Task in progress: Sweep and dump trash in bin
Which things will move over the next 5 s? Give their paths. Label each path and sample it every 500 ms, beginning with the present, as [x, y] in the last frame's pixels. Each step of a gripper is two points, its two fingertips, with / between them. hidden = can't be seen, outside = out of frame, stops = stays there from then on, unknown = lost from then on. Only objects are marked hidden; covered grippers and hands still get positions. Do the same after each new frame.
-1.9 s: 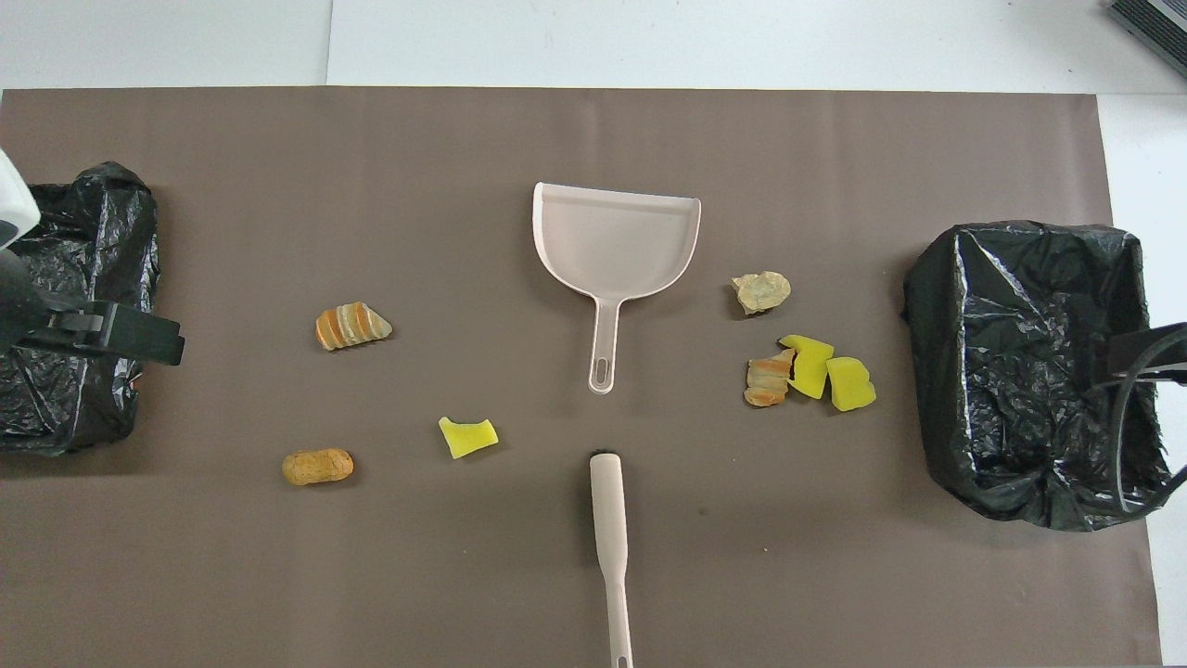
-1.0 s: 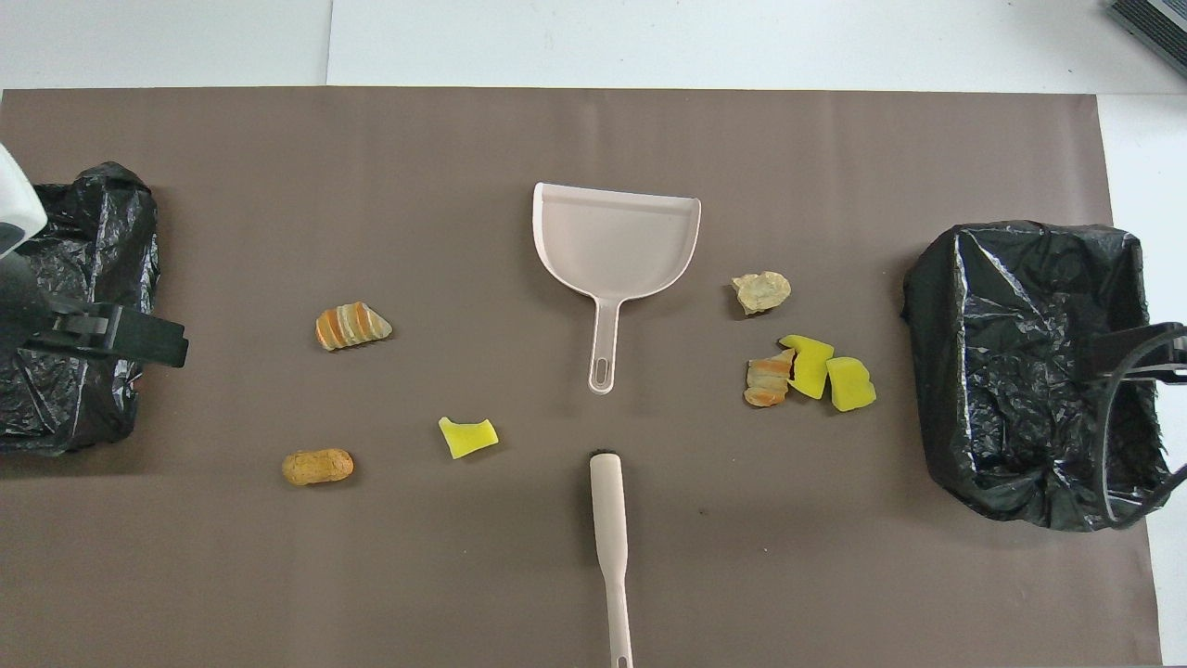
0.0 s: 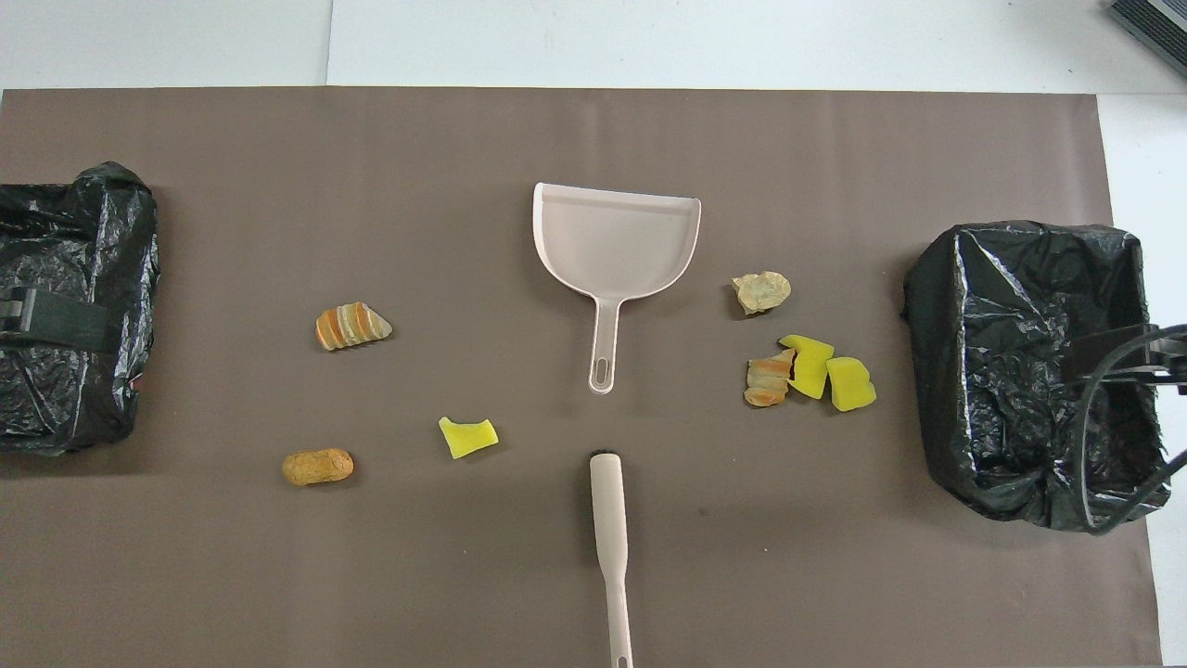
robot's left gripper: [107, 341]/outside [107, 341]/outside [107, 341]/outside [107, 341]/outside [123, 343]/[5, 340] [261, 377]/[147, 369] [503, 479]/[404, 476] [623, 560]/[538, 557] [647, 600]/[574, 594] [652, 615]/[583, 607] [636, 603]/[605, 600]
robot's right gripper: [1174, 380]/[1065, 371] [1173, 380]/[1064, 371] [1173, 380]/[1064, 371] [1173, 380]/[1064, 371] [1173, 380]/[1064, 371] [1170, 382]/[1062, 374] [1075, 339]/[971, 342] [882, 303]/[797, 295] [706, 313]/[634, 299] [643, 335]/[574, 323] [638, 355]/[572, 345]

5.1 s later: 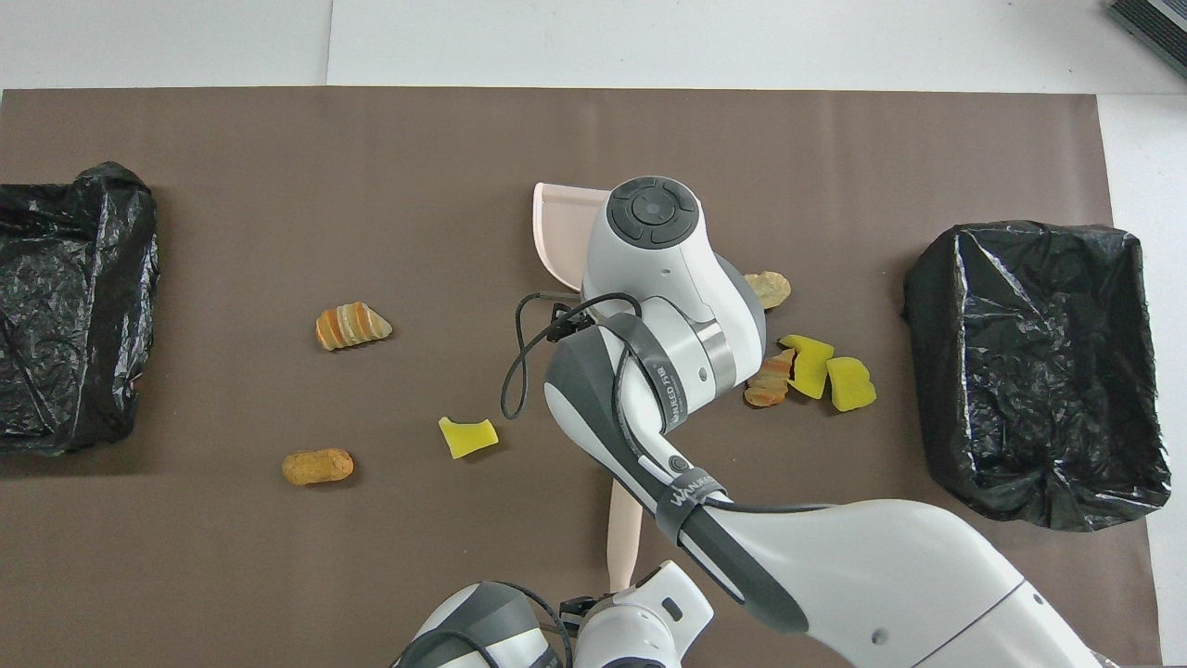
beige dustpan: [614, 260] [615, 260] [616, 260] [665, 255] [705, 263] [678, 347] [662, 373] [644, 401] [637, 415] stops
beige hand brush: [623, 557] [595, 560] [571, 562] [418, 557] [287, 553] [300, 545] [349, 482] [376, 463] [390, 447] [424, 442] [494, 450]
golden brown nugget: [317, 466] [317, 466] [317, 466] [317, 466] [317, 466] [317, 466] hidden [512, 291] [521, 273] [528, 258] [527, 258]
yellow sponge piece: [467, 436] [467, 436] [467, 436] [434, 425] [404, 416] [404, 416] [413, 413] [478, 397] [506, 390] [507, 390] [555, 422]
robot's left gripper: [631, 602]/[609, 600] [583, 608]/[563, 608] [471, 579]/[450, 585] [333, 559]/[311, 572] [326, 580]/[306, 596] [366, 525]/[348, 539] [385, 507]/[364, 512] [393, 493]/[373, 492] [400, 473]/[380, 470] [434, 467]/[415, 463] [527, 503]/[509, 497]
robot's right gripper: [638, 355]/[573, 346] [612, 357]/[589, 353] [629, 352]/[605, 351] [757, 352]/[731, 357] [812, 401]/[793, 421] [804, 395]/[797, 420] [778, 401]/[774, 426] [751, 396]/[750, 422] [751, 406]/[750, 431] [744, 413]/[740, 437] [744, 413]/[740, 437]

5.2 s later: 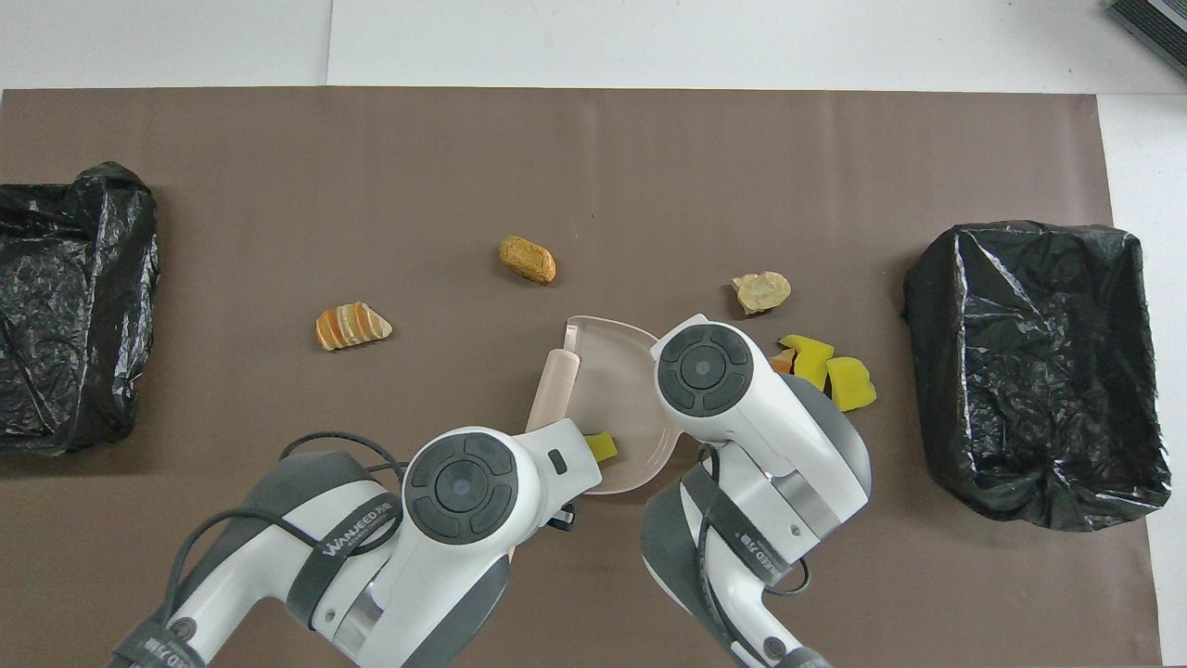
beige hand brush: [529, 456] [366, 369] [319, 345] [332, 340] [470, 397] [539, 439] [535, 441] [440, 291] [438, 254] [456, 263] [516, 371]
striped croissant piece: [352, 327] hidden [352, 327] [395, 328] [524, 351] [626, 386] stops
golden brown nugget: [527, 258] [527, 258] [527, 258] [527, 258] [527, 258] [527, 258] [527, 258] [527, 258] [527, 258] [527, 258] [580, 311]
robot's left gripper: [532, 502]/[512, 495] [378, 409]/[357, 407] [261, 360]/[240, 359] [340, 374]/[321, 371] [471, 430]/[453, 425] [549, 481]/[531, 475] [484, 421]/[465, 415] [421, 310]/[404, 301] [439, 294]/[424, 285] [470, 309]/[455, 298] [492, 398]/[477, 386]

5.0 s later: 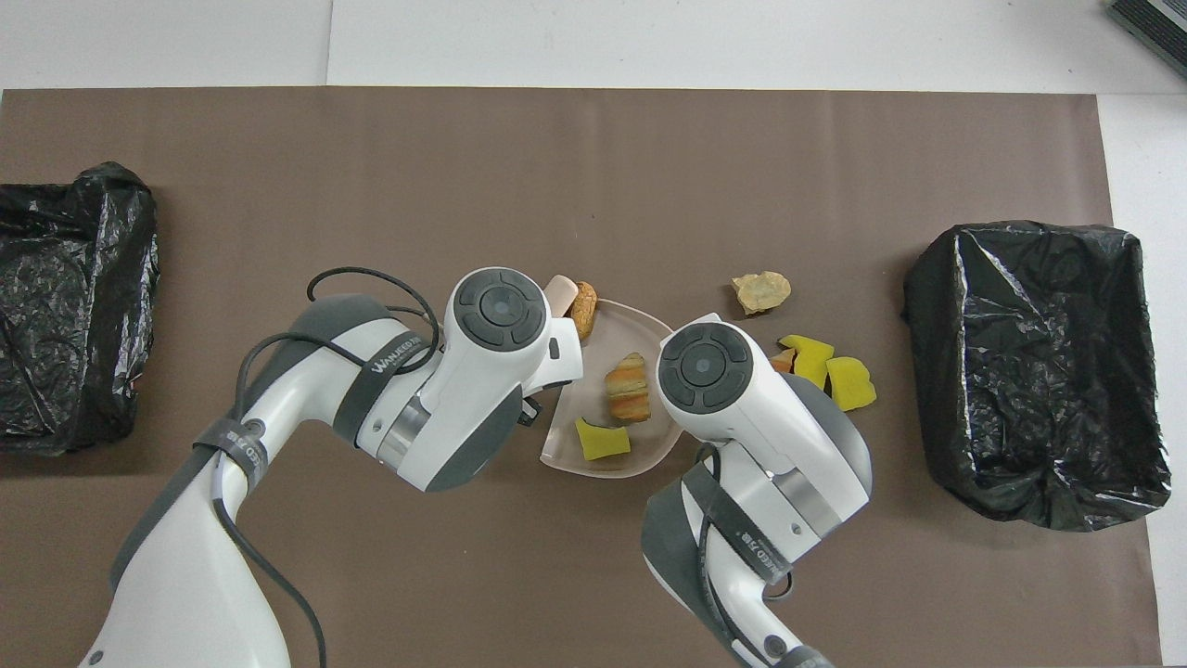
beige dustpan: [638, 397] [638, 397] [640, 397] [641, 395] [665, 376] [729, 331] [954, 322] [1138, 353] [1185, 390] [1185, 385] [1185, 379]
beige hand brush: [517, 373] [538, 397] [551, 424] [499, 435] [466, 470] [496, 535] [550, 574] [586, 597] stops
striped croissant piece: [627, 386] [631, 388] [647, 405] [646, 406] [670, 390] [736, 351] [958, 345] hidden hidden [1146, 399] [1101, 401]
golden brown nugget: [581, 312] [612, 338] [638, 350] [639, 349] [665, 329] [732, 285] [952, 273] [1135, 298] [1174, 337] [1105, 349] [1040, 358]
yellow sponge piece: [601, 440] [603, 440] hidden hidden [629, 421] [685, 381] [905, 379] [1103, 410] [1161, 449] [1121, 452] [1091, 450]
robot's left gripper: [493, 399]/[478, 388] [541, 460]/[525, 449] [519, 460]/[502, 450] [465, 465]/[444, 462] [489, 535]/[468, 536] [569, 621]/[548, 623] [597, 645]/[577, 647] [600, 646]/[581, 648] [631, 604]/[562, 607] [583, 505]/[498, 497] [416, 396]/[311, 379]
robot's right gripper: [749, 418]/[743, 441] [751, 418]/[744, 441] [751, 418]/[744, 441] [751, 419]/[744, 442] [800, 392]/[790, 416] [996, 351]/[984, 379] outside outside outside outside outside

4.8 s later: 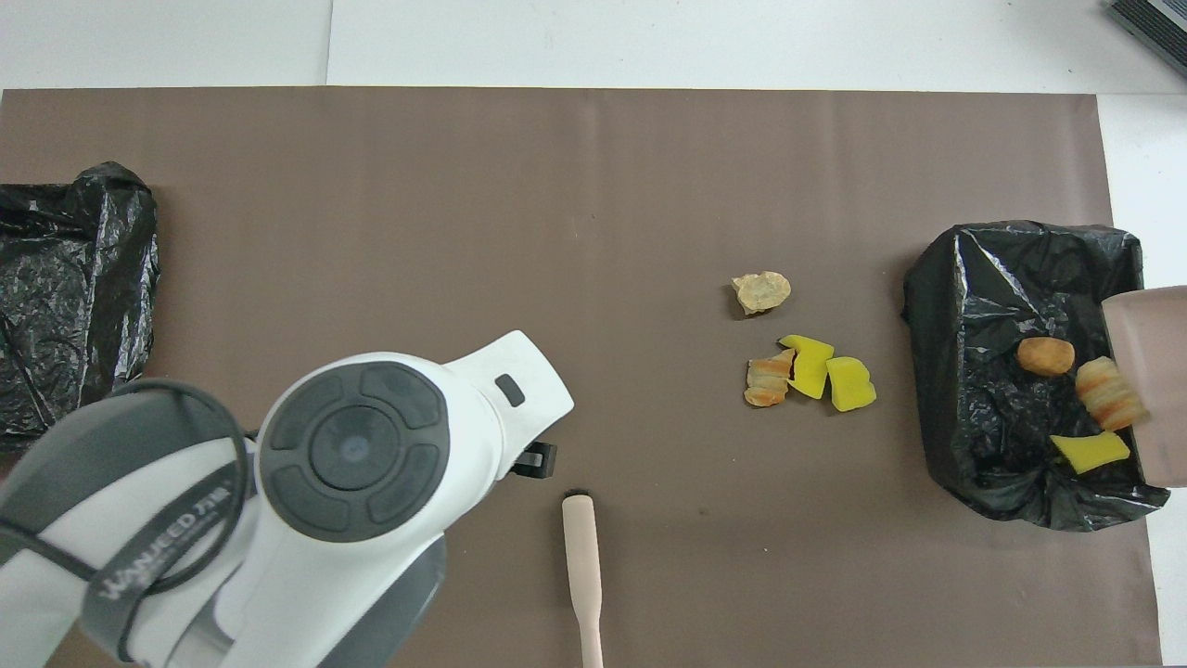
beige dustpan: [1185, 380] [1185, 377] [1185, 380] [870, 329] [655, 318] [616, 312] [584, 303] [563, 297] [564, 316] [550, 314] [554, 311]
striped croissant piece: [1109, 393] [1089, 412] stops
robot's left gripper: [493, 436]/[397, 421] [312, 388]/[197, 370] [257, 375]/[145, 357] [227, 367]/[114, 348] [209, 362]/[95, 346] [179, 341]/[63, 329] [190, 337]/[74, 323] [169, 330]/[53, 319] stops
robot's right gripper: outside outside outside [914, 309]/[912, 338] [754, 321]/[753, 345] [729, 328]/[724, 351] [656, 375]/[639, 392] [597, 403]/[573, 405] [568, 417]/[544, 416] [574, 410]/[550, 412] [579, 408]/[551, 409]

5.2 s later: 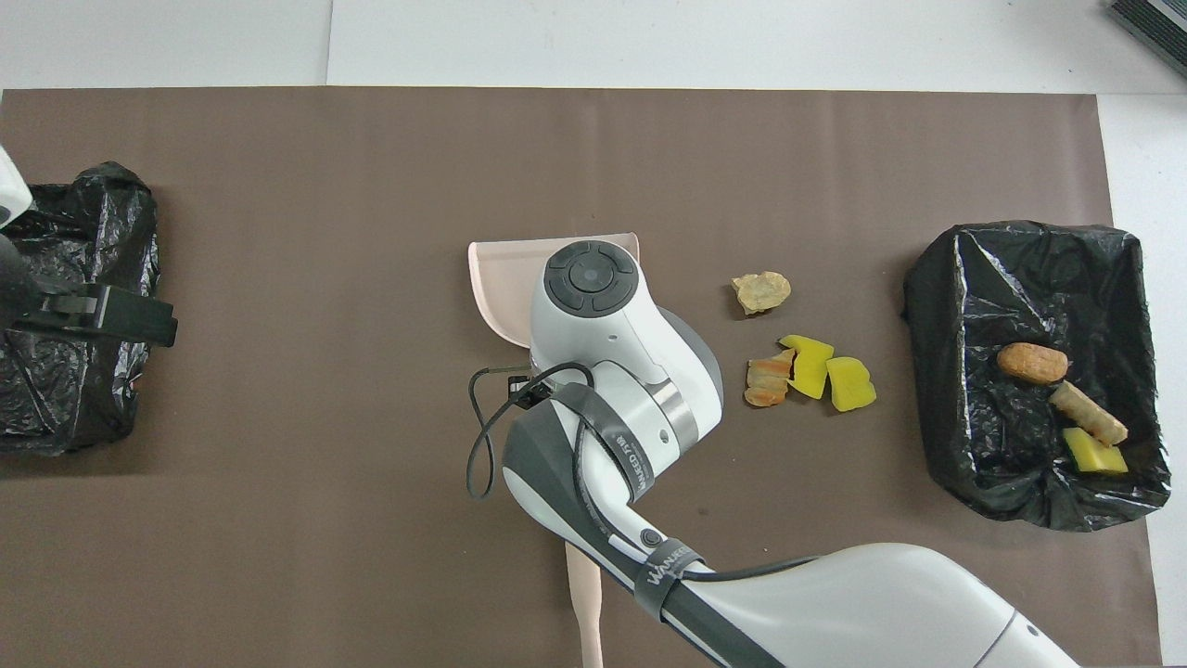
beige dustpan: [556, 310] [558, 310] [558, 310] [558, 310] [558, 310] [558, 310] [561, 310] [568, 310] [533, 308] [481, 321] [482, 345]
beige hand brush: [586, 597] [586, 597] [586, 597] [586, 597] [586, 597] [587, 597] [634, 580] [742, 539] [826, 477] [843, 421] [794, 432]
orange-crusted bread piece: [768, 379] [768, 379] [768, 379] [768, 379] [768, 379] [768, 379] [768, 379] [768, 379] [768, 379] [741, 392] [703, 412]
yellow sponge piece: [807, 366] [807, 366] [807, 366] [807, 366] [807, 366] [807, 366] [807, 366] [807, 366] [807, 366] [778, 377] [736, 393]
yellow sponge piece: [851, 384] [851, 384] [851, 384] [851, 384] [851, 384] [851, 384] [851, 384] [851, 384] [850, 383] [813, 388] [764, 399]
robot's left gripper: [157, 331]/[40, 322] [130, 325]/[12, 320] [205, 341]/[91, 328] [466, 333]/[377, 323] [588, 369]/[518, 360] [590, 373]/[523, 364] [584, 374]/[531, 367] [563, 370]/[539, 366] [446, 371]/[424, 356] [408, 378]/[395, 356] [447, 415]/[438, 391]
robot's right gripper: [587, 407]/[544, 408] [627, 450]/[545, 457] [628, 623]/[546, 637] [636, 652]/[563, 662] [623, 662]/outside outside [679, 665]/[657, 664] [854, 538]/[832, 538] [900, 465]/[879, 467] [837, 474]/[819, 478] [824, 479]/[810, 484]

